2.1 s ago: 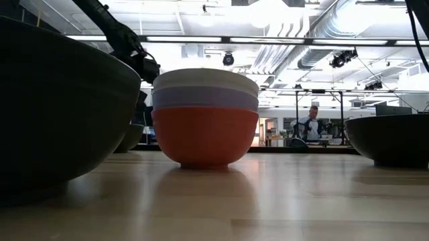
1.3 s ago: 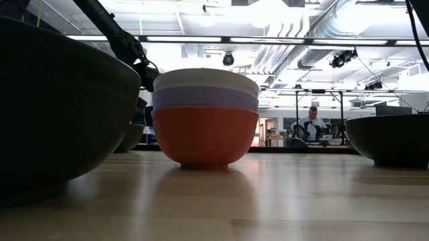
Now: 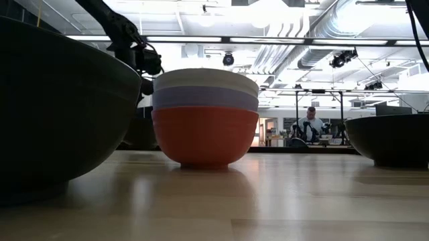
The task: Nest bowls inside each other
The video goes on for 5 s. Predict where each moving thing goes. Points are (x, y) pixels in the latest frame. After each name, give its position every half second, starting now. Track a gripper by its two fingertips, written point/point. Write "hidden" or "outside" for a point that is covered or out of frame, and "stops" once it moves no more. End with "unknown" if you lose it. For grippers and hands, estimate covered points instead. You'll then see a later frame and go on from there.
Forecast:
dark green bowl: (139, 133) (149, 117) (178, 64) (189, 61) (200, 58) (211, 56) (210, 70) (208, 84) (208, 88) stops
robot's left gripper: (130, 114)/(130, 114) (140, 104)/(140, 104) (173, 64)/(173, 64) (195, 35)/(195, 35) (206, 54)/(206, 54) (211, 67)/(211, 67) (210, 87)/(210, 87) (212, 89)/(212, 89) (211, 94)/(211, 87) (209, 57)/(209, 47) (158, 32)/(155, 23)
robot's right gripper: outside outside outside outside outside outside outside outside outside outside (298, 8)/(295, 17)

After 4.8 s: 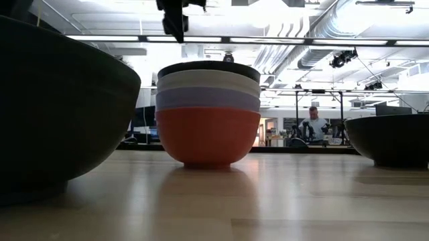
blue bowl: hidden hidden hidden hidden hidden (100, 63) (121, 47) (161, 31) (197, 33) (210, 42) (210, 61)
robot's left gripper: (181, 33)/(180, 22) (103, 65)/(95, 58) (78, 98)/(70, 94) (75, 111)/(67, 108) (73, 116)/(69, 114) (77, 109)/(77, 109) (123, 53)/(123, 53) (176, 41)/(176, 41) (214, 43)/(214, 43) (219, 56)/(219, 56) (219, 70)/(219, 70)
robot's right gripper: outside (294, 24)/(290, 34) outside outside outside outside outside outside outside stops

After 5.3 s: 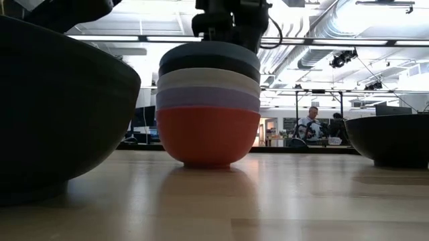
robot's left gripper: (218, 84)/(218, 84) (219, 88)/(217, 83) (212, 20)/(207, 5) outside outside outside outside outside stops
robot's right gripper: outside outside outside (313, 19)/(315, 26) outside/(309, 4) (319, 42)/(321, 46) (384, 93)/(381, 95) (392, 118)/(389, 119) (376, 121)/(376, 122) (374, 127)/(374, 128) (372, 128)/(372, 128)

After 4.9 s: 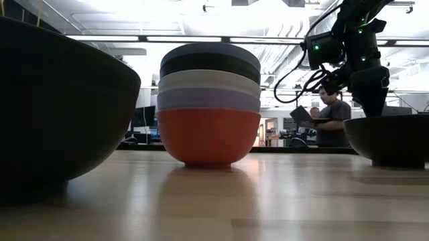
black bowl: (398, 141) (375, 139) (354, 119) (332, 100) (308, 67) (267, 36) (224, 26) (218, 37) (211, 48) (212, 60) (212, 62)
robot's right gripper: (373, 128)/(373, 128) (370, 128)/(370, 128) (365, 121)/(365, 121) (336, 92)/(336, 92) (324, 64)/(324, 64) (282, 41)/(282, 41) (242, 40)/(242, 40) (233, 42)/(233, 42) (231, 59)/(231, 59) (233, 69)/(233, 69) (233, 72)/(233, 72)

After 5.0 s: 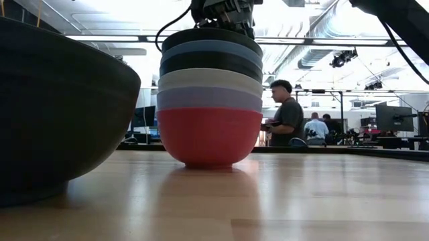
robot's left gripper: outside outside outside (69, 13)/outside (75, 21)/(61, 6) (71, 10)/outside outside outside outside stops
robot's right gripper: (233, 72)/(233, 72) (228, 68)/(231, 73) (229, 50)/(233, 60) outside outside outside outside outside outside outside outside

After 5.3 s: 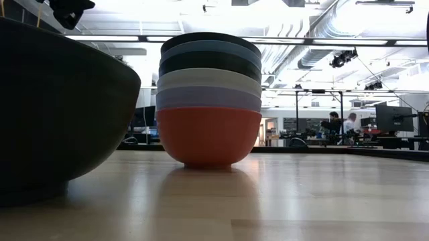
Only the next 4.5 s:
magenta bowl: hidden hidden hidden hidden (367, 46) (312, 28) (257, 10) (238, 18) (219, 25) (211, 33)
robot's left gripper: outside outside outside outside outside (88, 1)/outside (88, 1)/outside (84, 6)/outside stops
robot's right gripper: outside outside outside outside (373, 72)/(373, 72) (329, 31)/(329, 31) (271, 25)/(271, 25) (245, 41)/(245, 41) (232, 40)/(232, 40) (231, 53)/(231, 53)

